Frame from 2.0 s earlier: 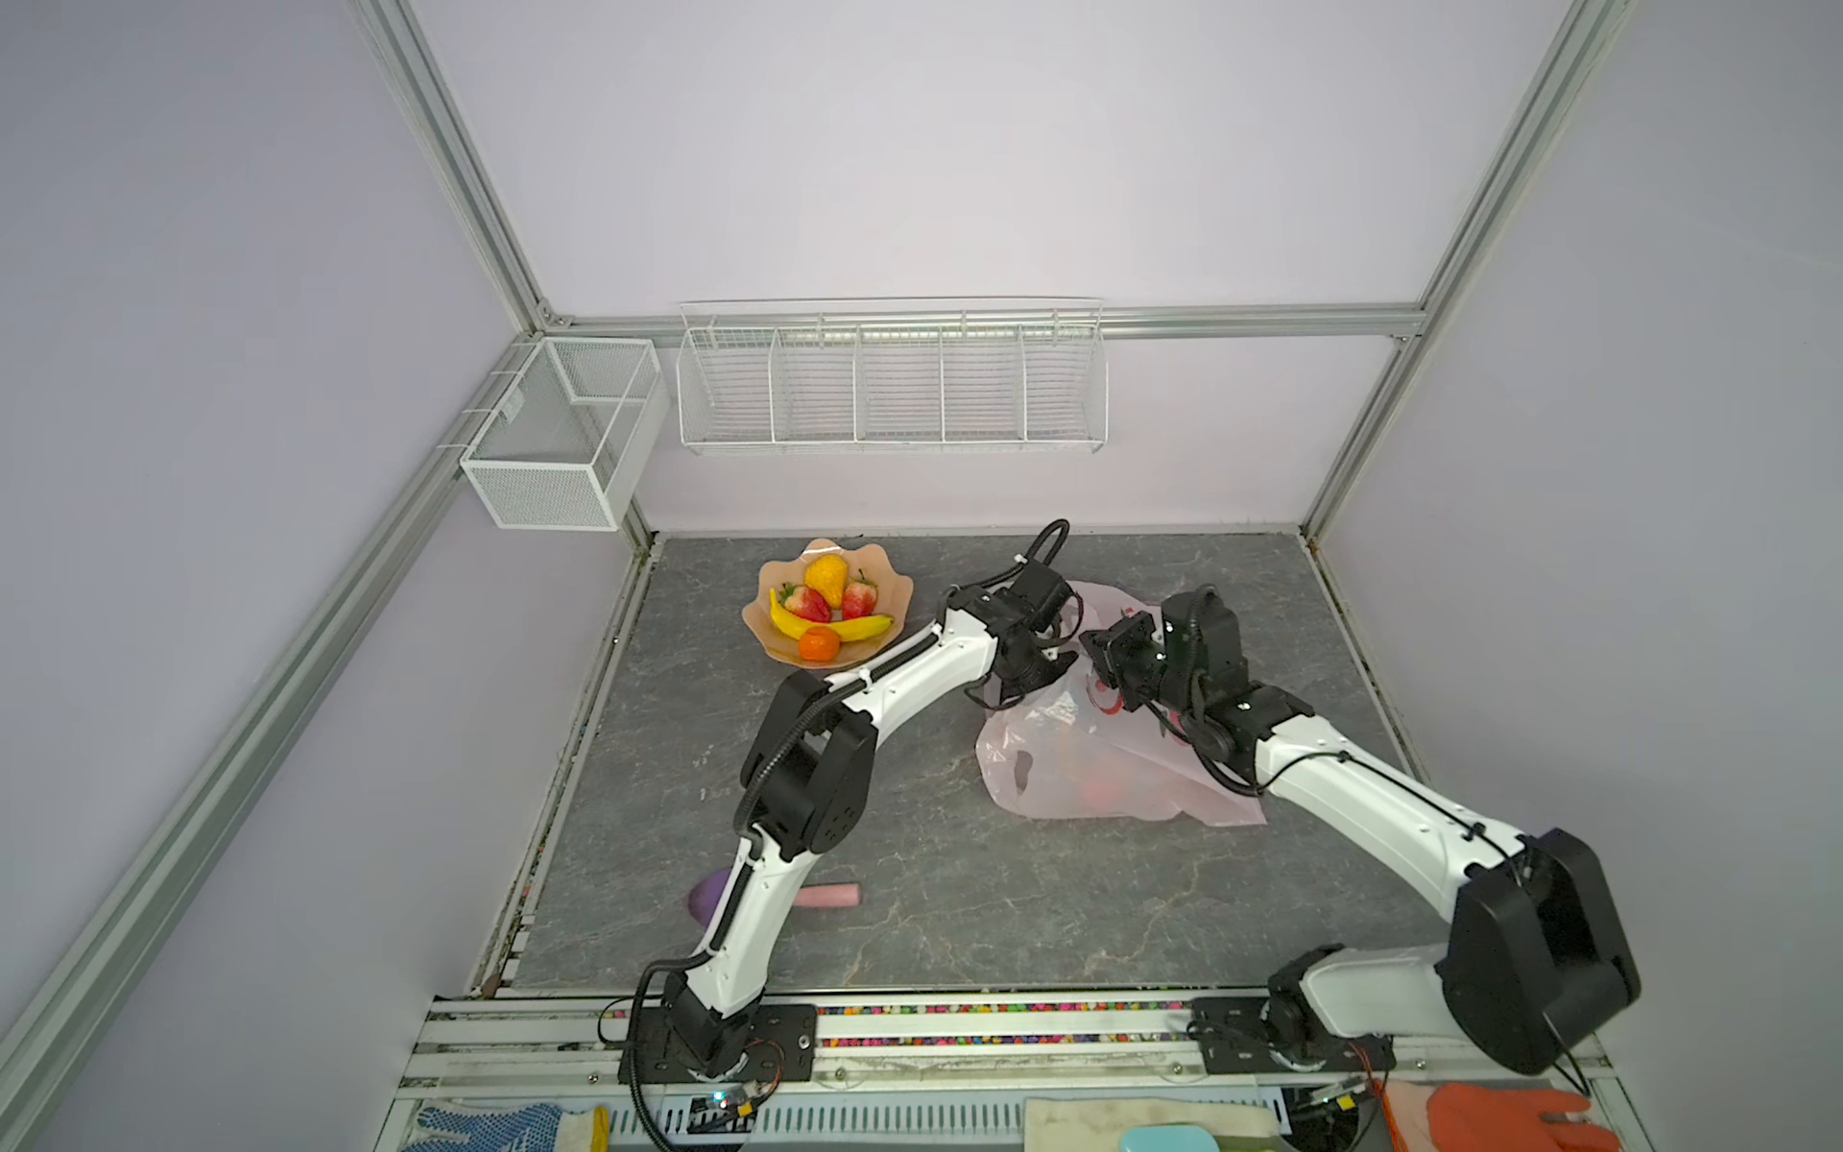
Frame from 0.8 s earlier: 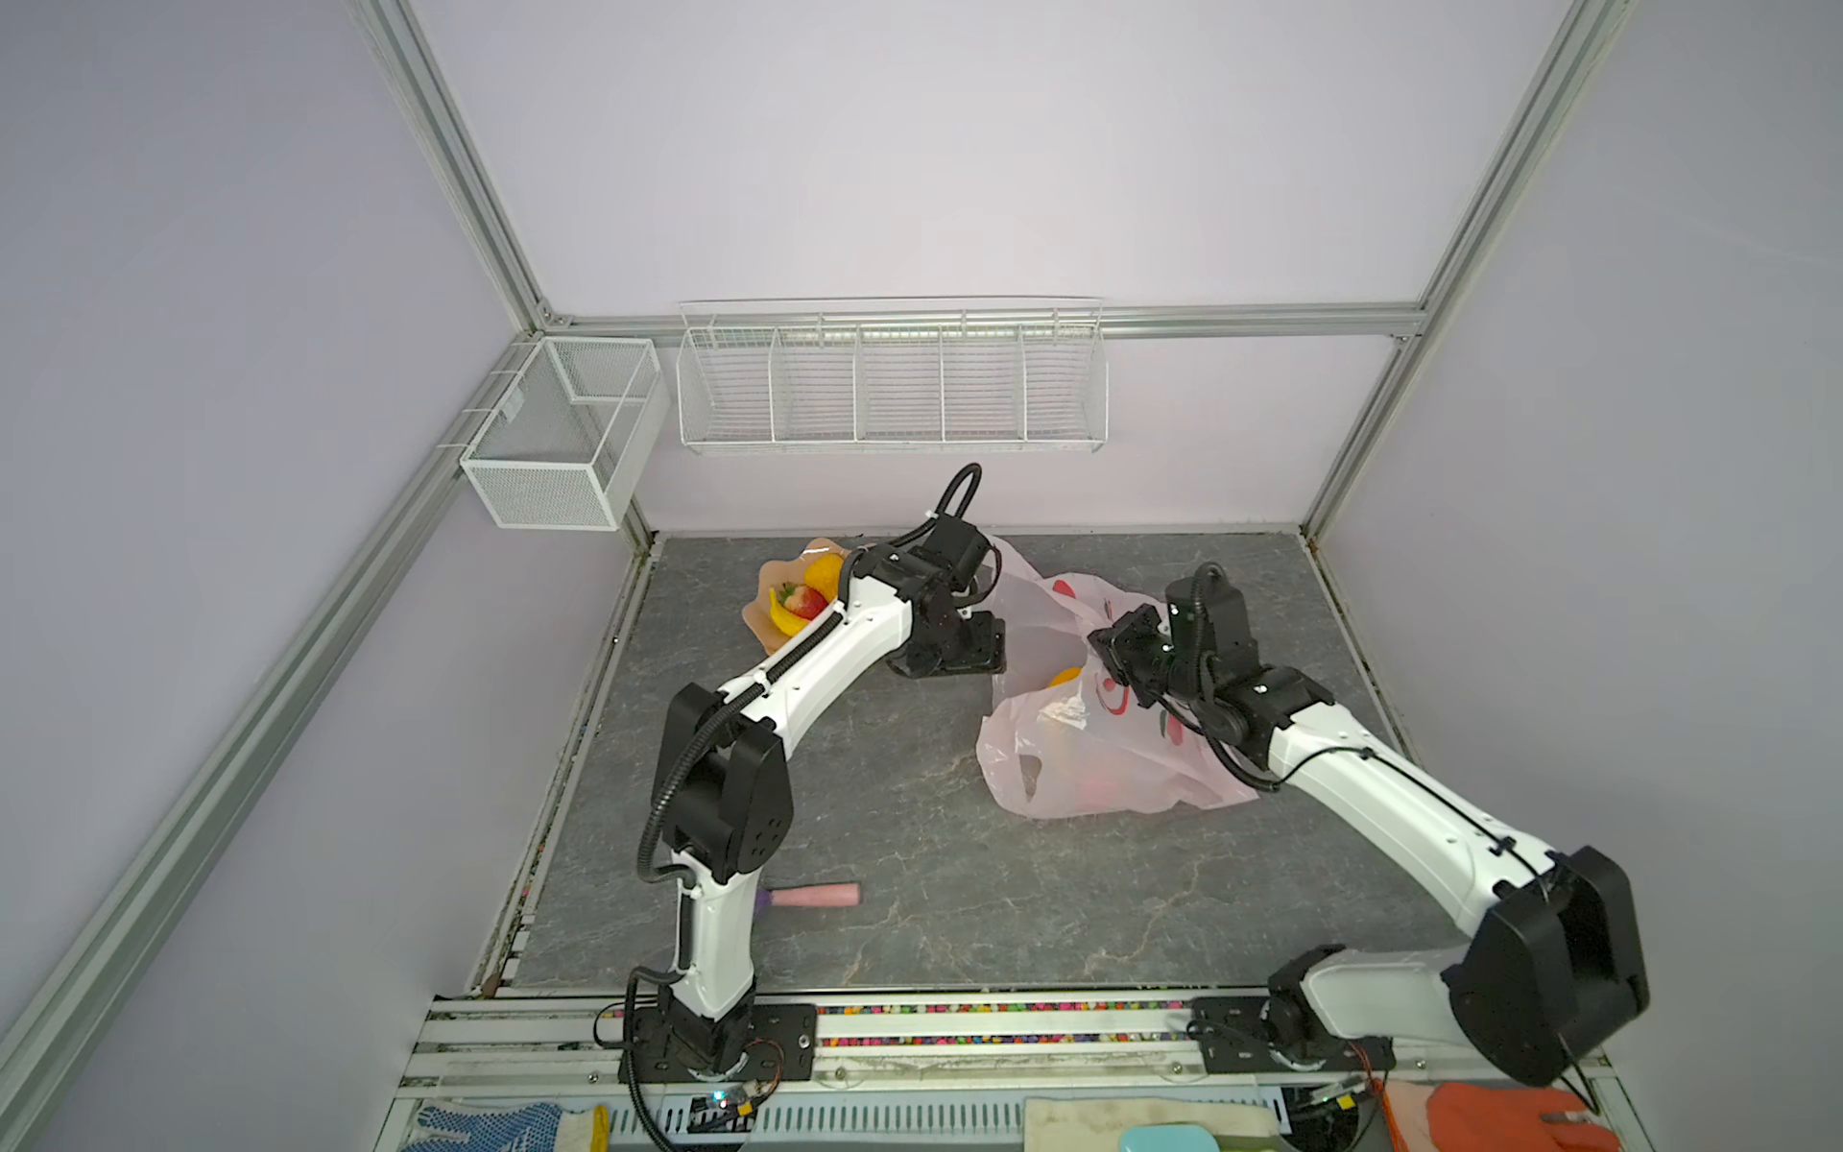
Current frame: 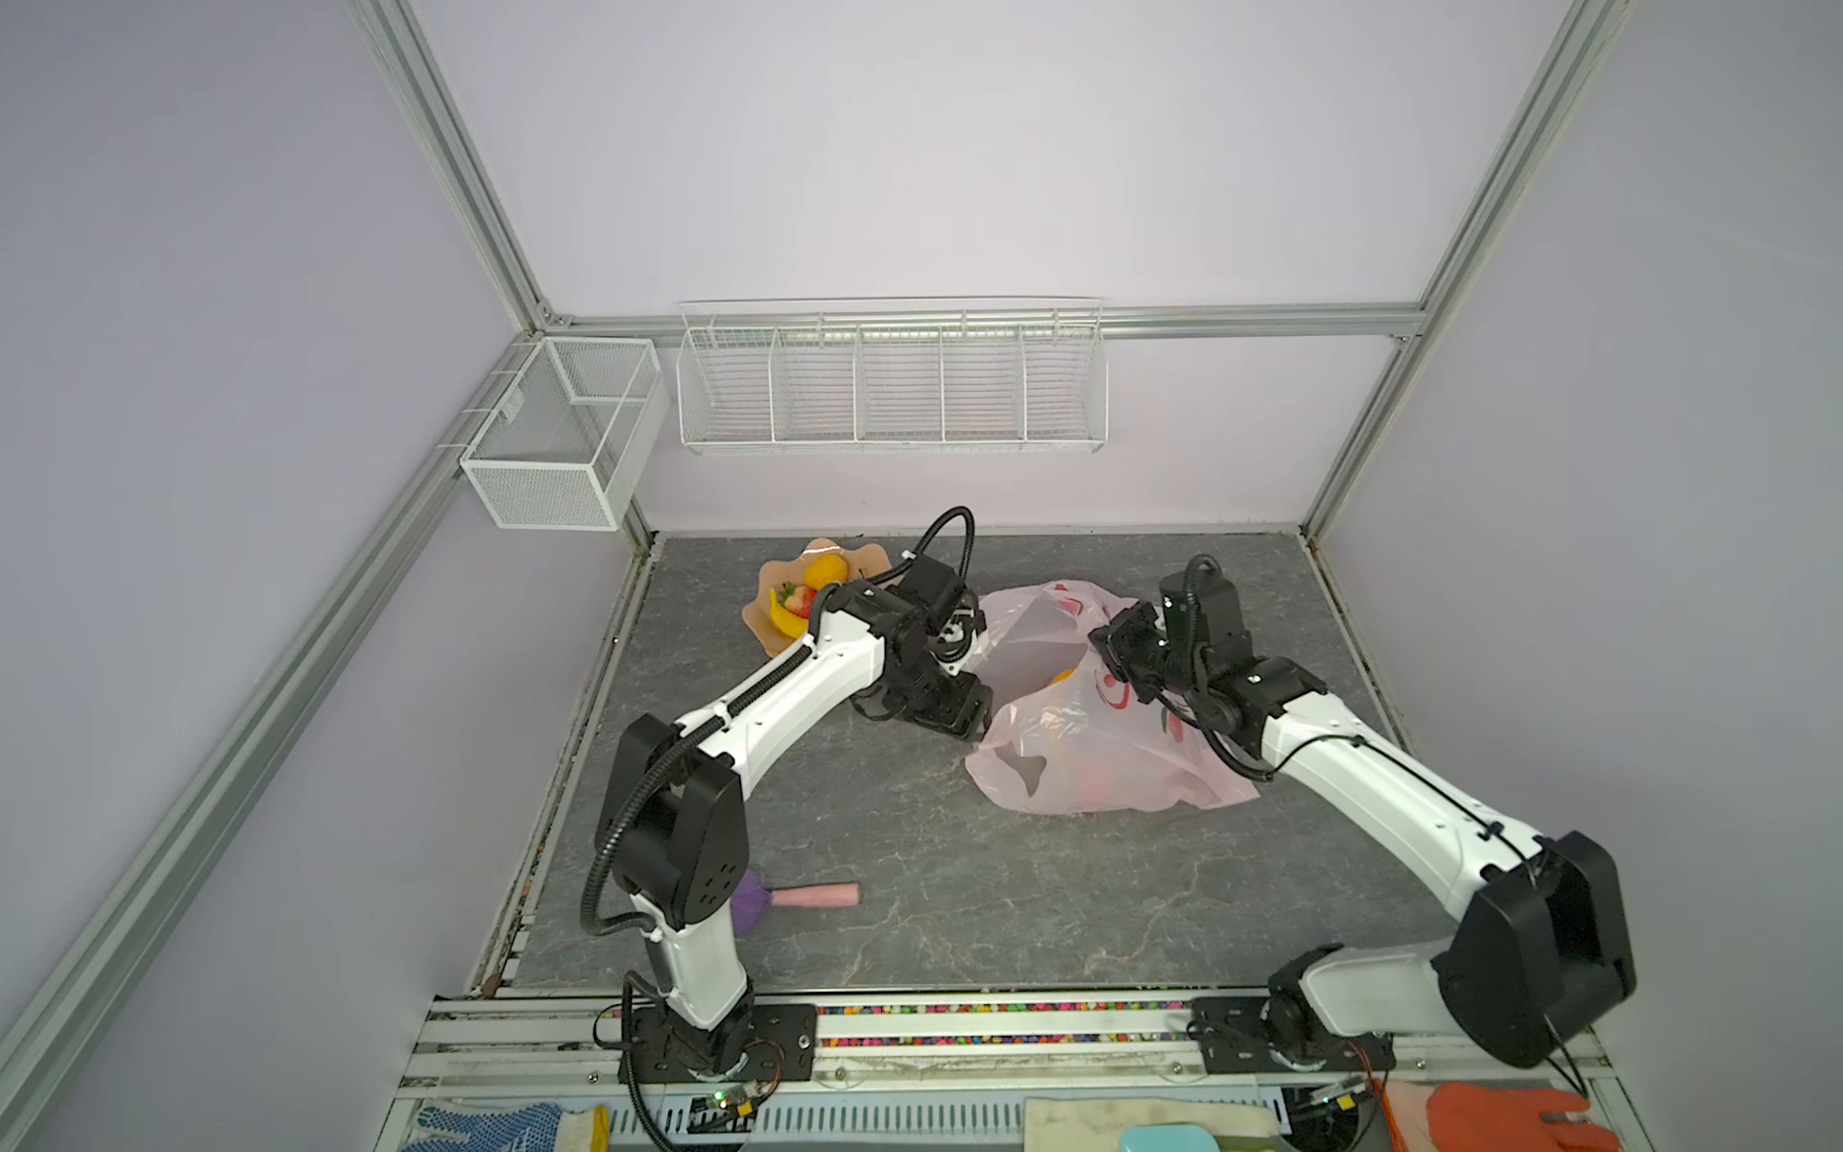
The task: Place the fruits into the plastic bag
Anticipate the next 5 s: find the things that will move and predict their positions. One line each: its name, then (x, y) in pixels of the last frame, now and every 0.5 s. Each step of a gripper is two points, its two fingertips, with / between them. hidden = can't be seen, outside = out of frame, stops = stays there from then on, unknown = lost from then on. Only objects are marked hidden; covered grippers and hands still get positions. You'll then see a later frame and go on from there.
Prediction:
orange: hidden hidden (818, 645) (818, 645) (815, 647) (815, 648) hidden hidden (959, 680) (968, 679) (985, 677)
left gripper: (976, 737)/(994, 697) (923, 695)/(937, 656) (869, 653)/(881, 616) (811, 643)/(847, 632) (799, 645)/(839, 639) (801, 637)/(837, 634) (807, 620)/(842, 617) (880, 653)/(908, 633) (938, 695)/(962, 662) (954, 705)/(979, 670) (981, 706)/(1004, 672)

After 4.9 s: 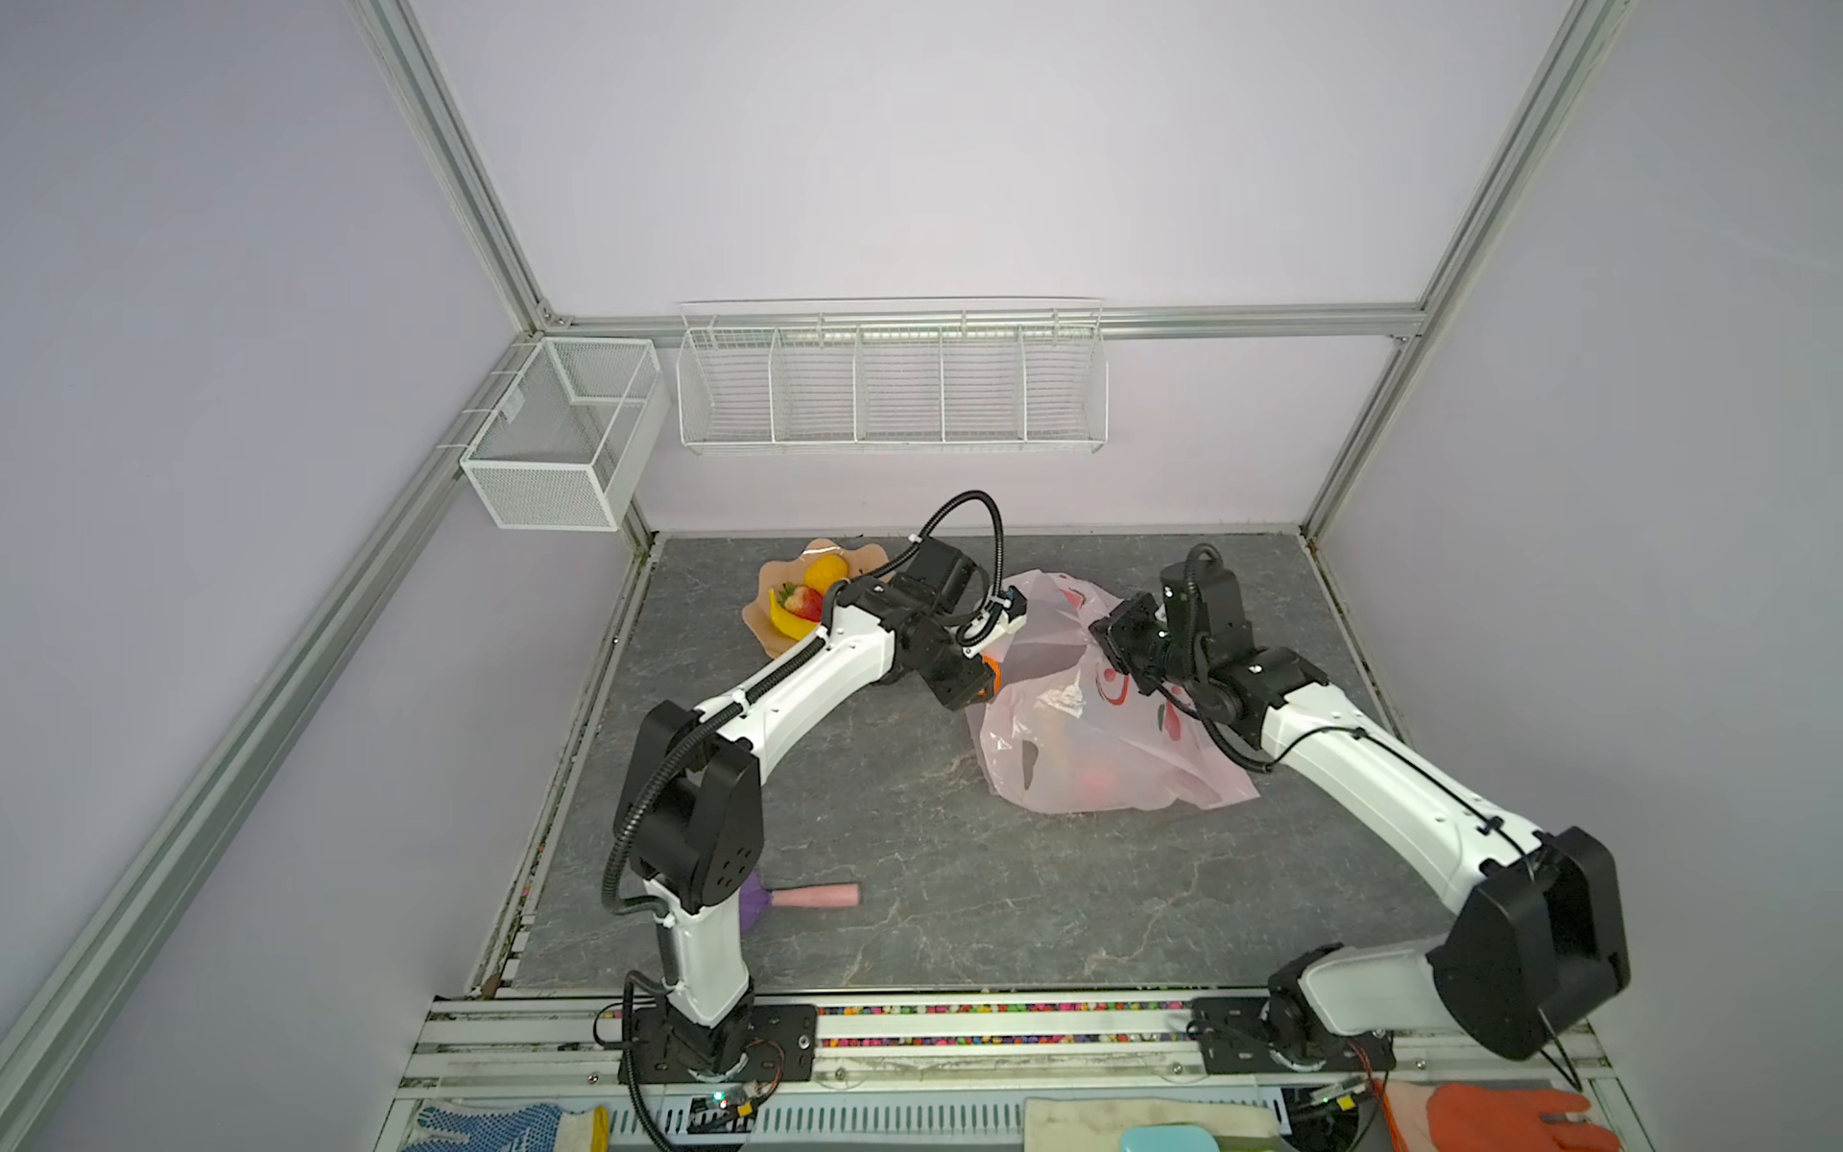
left gripper: (973, 703)/(996, 668) (1014, 717)/(1037, 685) (1042, 720)/(1066, 685) (1046, 722)/(1071, 688) (1045, 702)/(1069, 663) (1020, 693)/(1036, 649) (991, 694)/(1002, 648) (930, 668)/(936, 619) (861, 620)/(886, 593) (824, 593)/(862, 574) (809, 582)/(855, 565)

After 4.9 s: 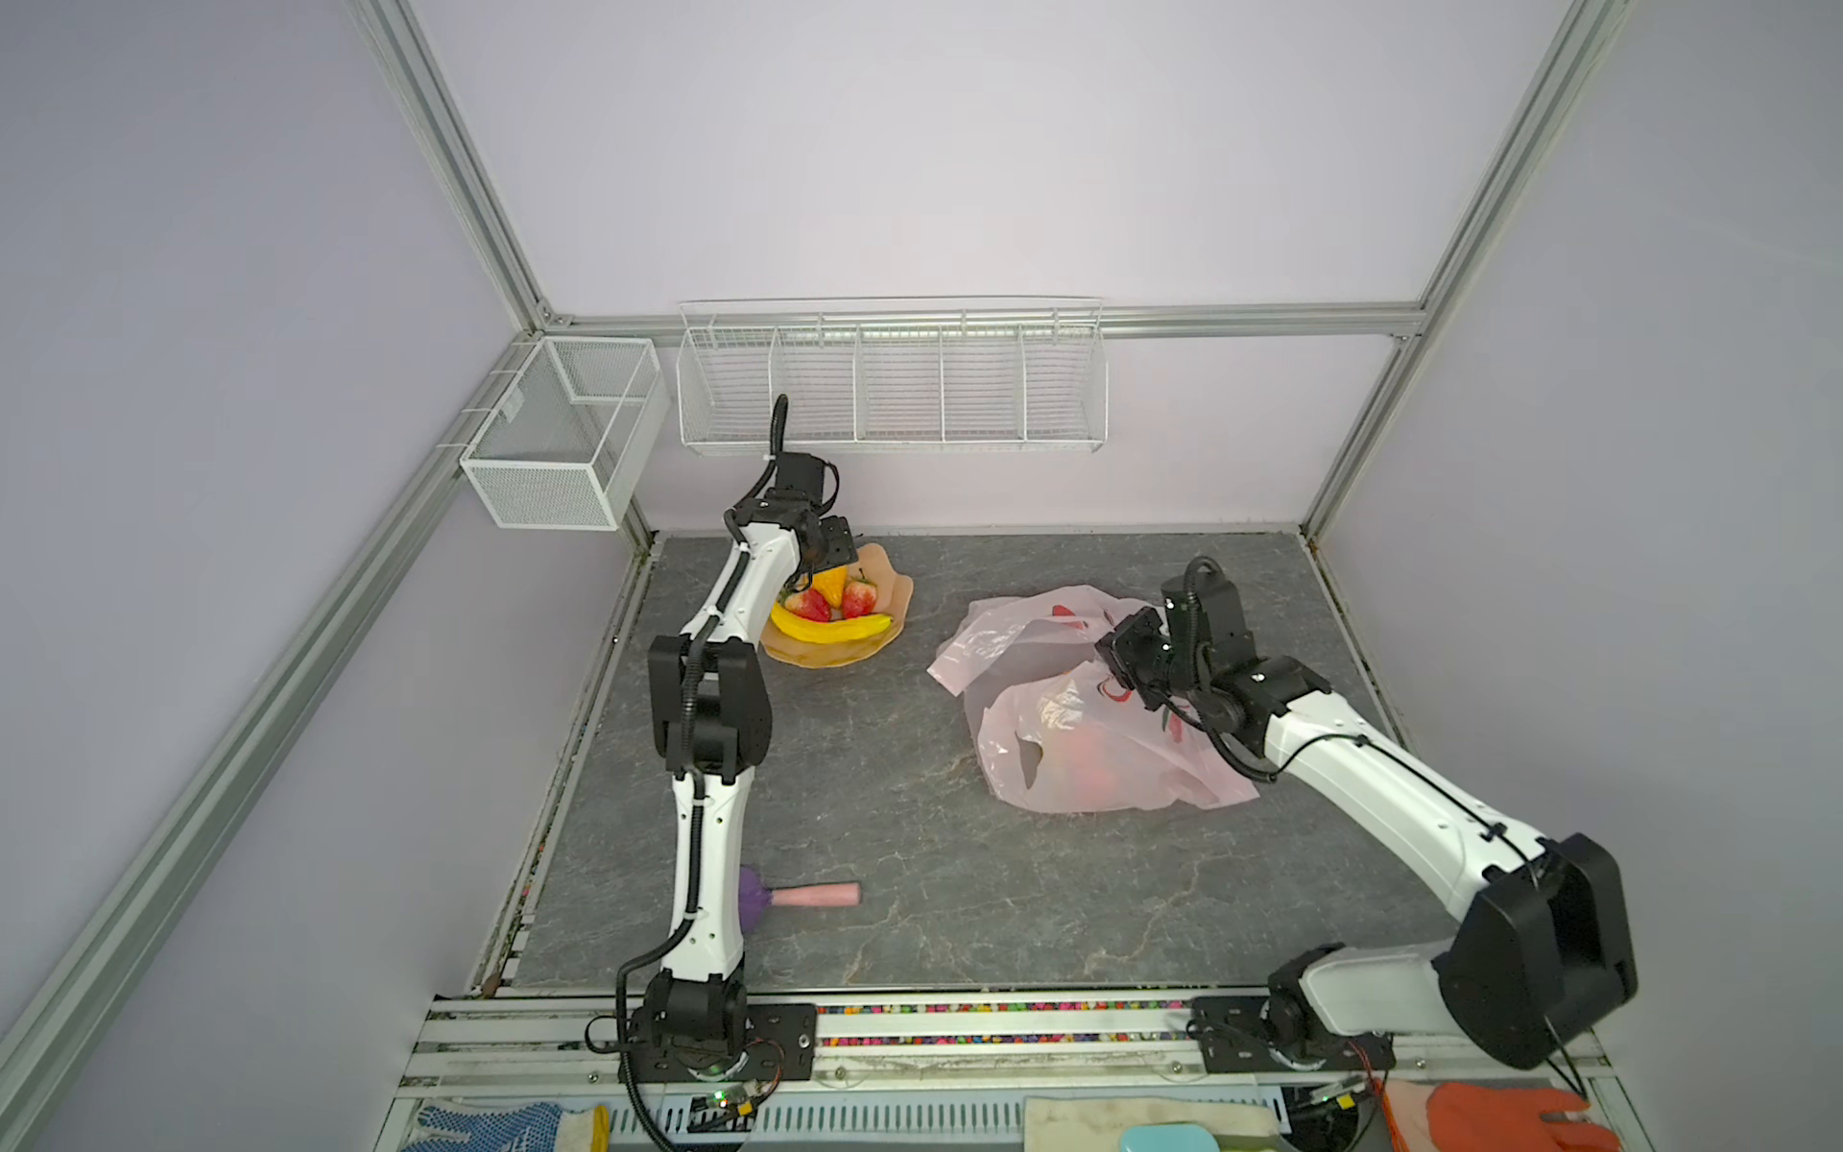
yellow mango: (829, 582) (829, 582) (829, 583) (829, 586) (829, 592) (827, 610) (825, 607) (845, 596) (906, 626) (959, 669) (982, 666)
left gripper: (809, 582)/(855, 564) (809, 584)/(855, 567) (809, 586)/(855, 569) (809, 593)/(852, 575) (809, 600)/(847, 583) (809, 616)/(845, 601) (807, 612)/(842, 596) (827, 612)/(856, 585) (888, 649)/(914, 612) (942, 695)/(968, 654) (967, 687)/(993, 650)

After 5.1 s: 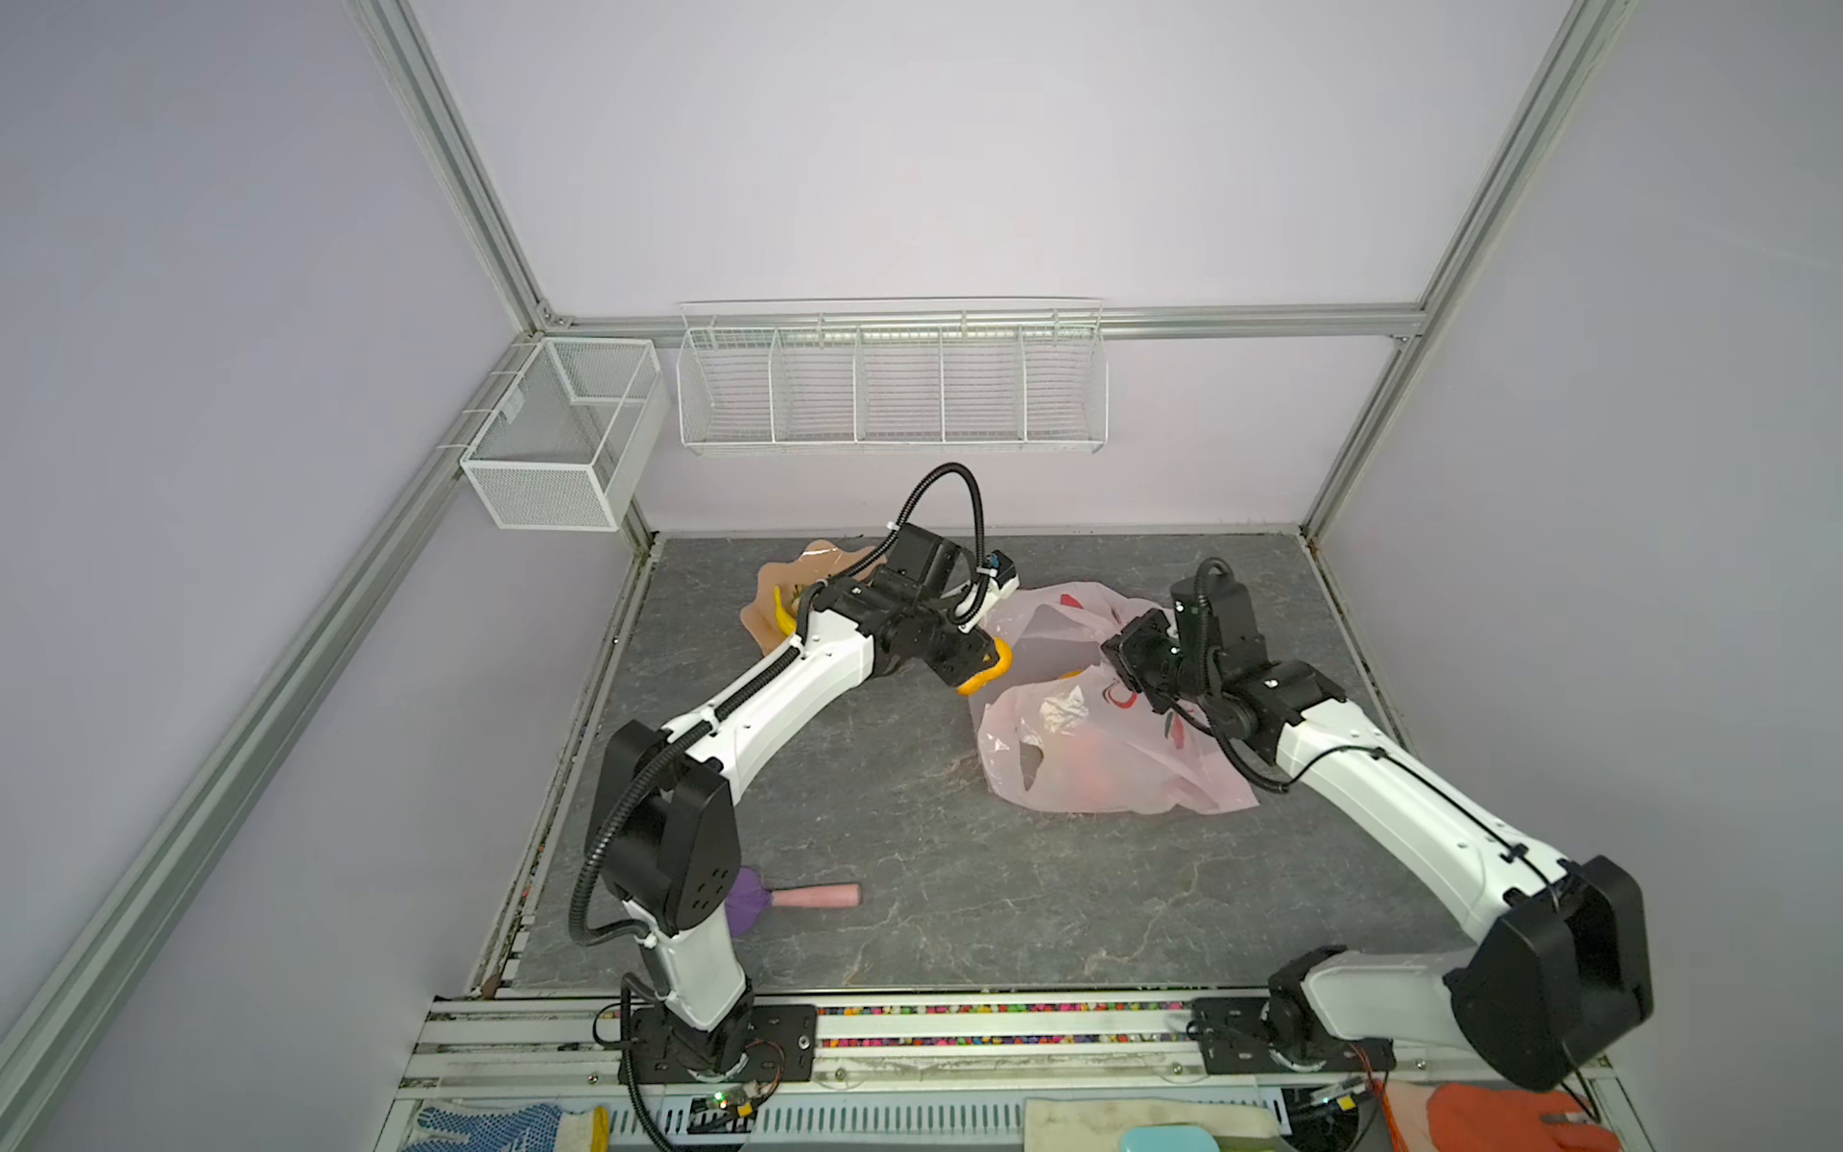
yellow mango: (985, 665) (1022, 671) hidden hidden hidden hidden hidden hidden hidden hidden hidden
left gripper: (971, 685)/(996, 648) (1012, 693)/(1035, 658) (1039, 708)/(1064, 671) (1061, 716)/(1088, 680) (1067, 714)/(1097, 677) (1054, 705)/(1082, 660) (1021, 678)/(1037, 628) (964, 652)/(975, 600) (896, 629)/(912, 589) (854, 610)/(886, 592) (844, 601)/(883, 586)

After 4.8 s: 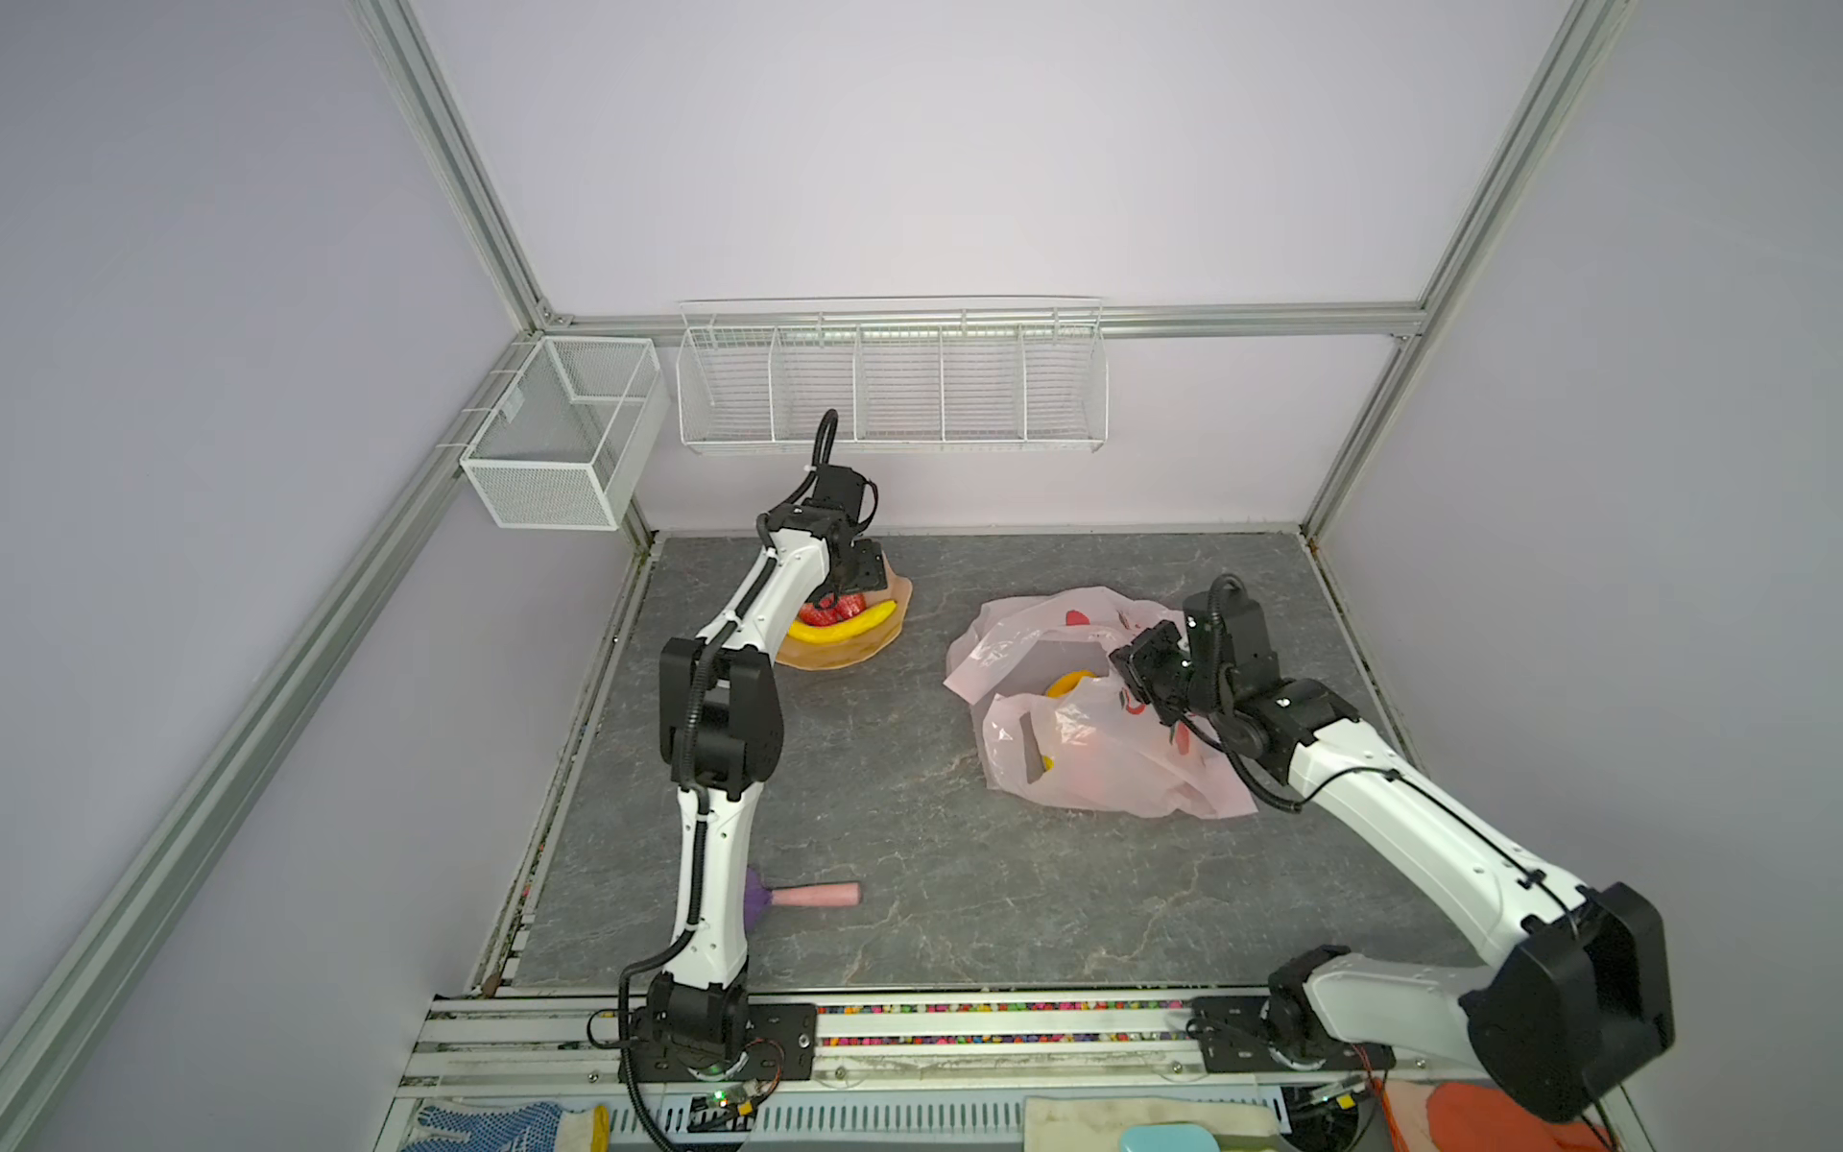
red-yellow apple: (847, 602) (847, 602) hidden hidden hidden hidden hidden (936, 662) (983, 665) hidden hidden
left gripper: (847, 599)/(884, 585) (841, 603)/(880, 589) (836, 611)/(877, 595) (833, 621)/(876, 604) (831, 625)/(869, 611) (827, 625)/(861, 613) (848, 642)/(878, 624) (909, 683)/(936, 649) (971, 691)/(995, 654) (1009, 702)/(1033, 665) (1039, 717)/(1064, 681)

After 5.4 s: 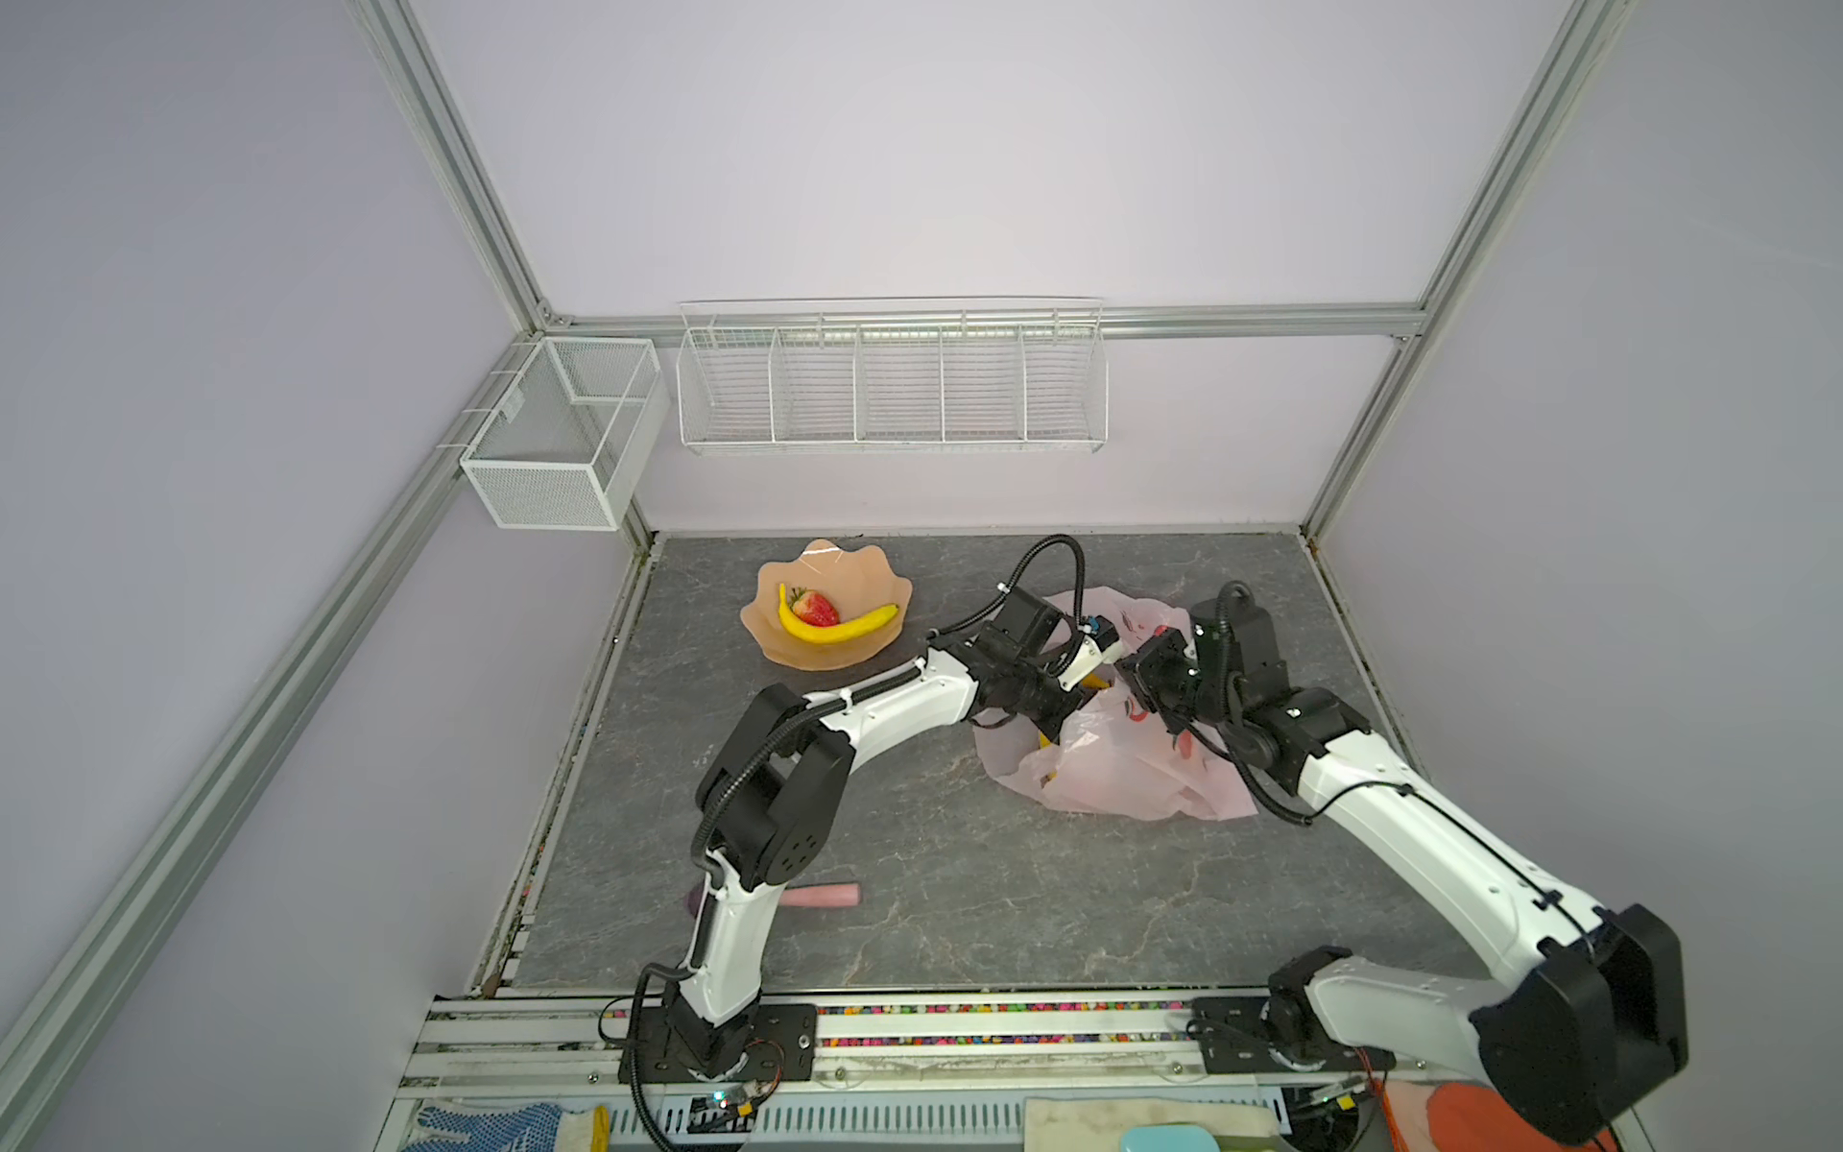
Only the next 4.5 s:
left gripper: (1063, 729)/(1088, 694) (1060, 716)/(1091, 677) (1045, 685)/(1074, 648) (985, 668)/(996, 616) (921, 648)/(927, 596) (861, 623)/(888, 588) (822, 609)/(865, 586) (812, 613)/(859, 585) (812, 622)/(854, 593) (813, 628)/(850, 601)

